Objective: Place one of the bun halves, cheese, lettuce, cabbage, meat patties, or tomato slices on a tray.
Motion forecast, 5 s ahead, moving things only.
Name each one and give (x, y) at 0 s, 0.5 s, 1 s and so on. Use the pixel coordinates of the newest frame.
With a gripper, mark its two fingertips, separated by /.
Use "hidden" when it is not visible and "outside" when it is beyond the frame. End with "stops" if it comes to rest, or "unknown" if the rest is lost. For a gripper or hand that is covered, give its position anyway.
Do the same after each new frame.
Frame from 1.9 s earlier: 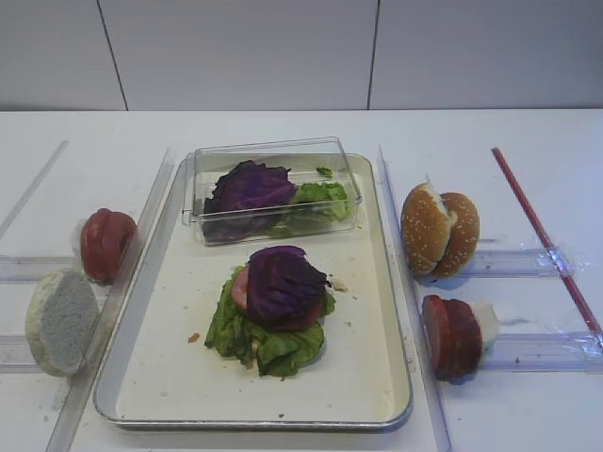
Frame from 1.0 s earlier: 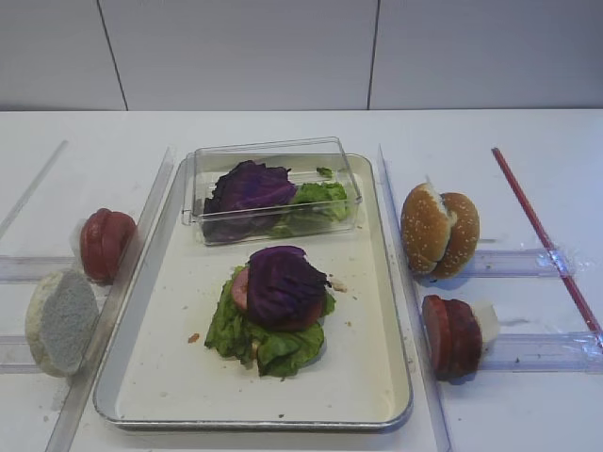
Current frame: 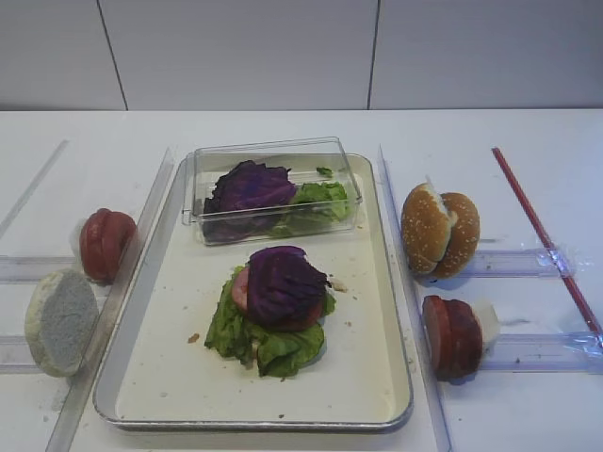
robot's right gripper: outside (513, 166)/(596, 189) (431, 188)/(507, 200) (407, 185)/(475, 195) (390, 190)/(452, 200) (378, 193)/(438, 203) (377, 205)/(422, 214) (398, 227)/(418, 230) (406, 228)/(417, 230) (408, 230)/(419, 231) (412, 213)/(423, 214)

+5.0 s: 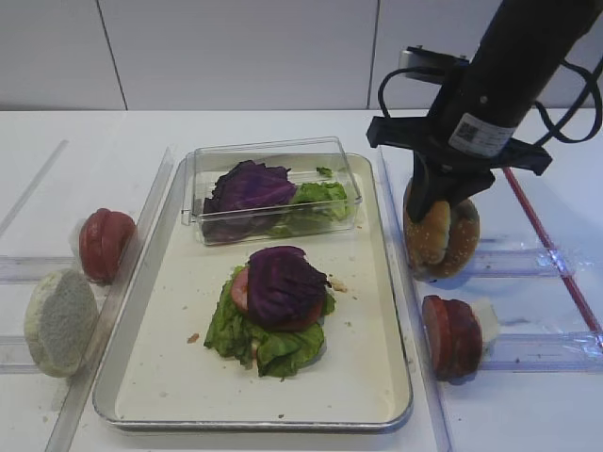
sesame bun top: (427, 220) (422, 187) (412, 167) (345, 178) (286, 194) (262, 198) (257, 215) (261, 238) (263, 254) (270, 259) (276, 264)
robot's right gripper: (412, 217)/(423, 218) (409, 184)/(419, 185) (398, 159)/(409, 161) (326, 178)/(337, 180) (267, 199)/(277, 201) (245, 192)/(254, 195) (237, 211)/(244, 215) (242, 247)/(248, 251) (251, 247)/(257, 250) (265, 252)/(271, 256) (257, 247)/(279, 262)

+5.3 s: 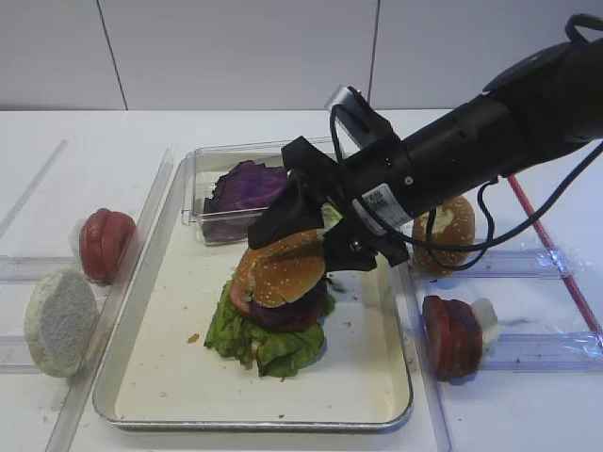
sesame bun top: (280, 266) (283, 268) (275, 276) (270, 279) stops
robot's right gripper: (251, 243)/(284, 267) (267, 249)/(306, 269) (261, 280)/(303, 292) (292, 271)/(337, 277) (330, 215)/(376, 215) (396, 168)/(445, 161) (538, 114)/(595, 115) outside outside outside outside

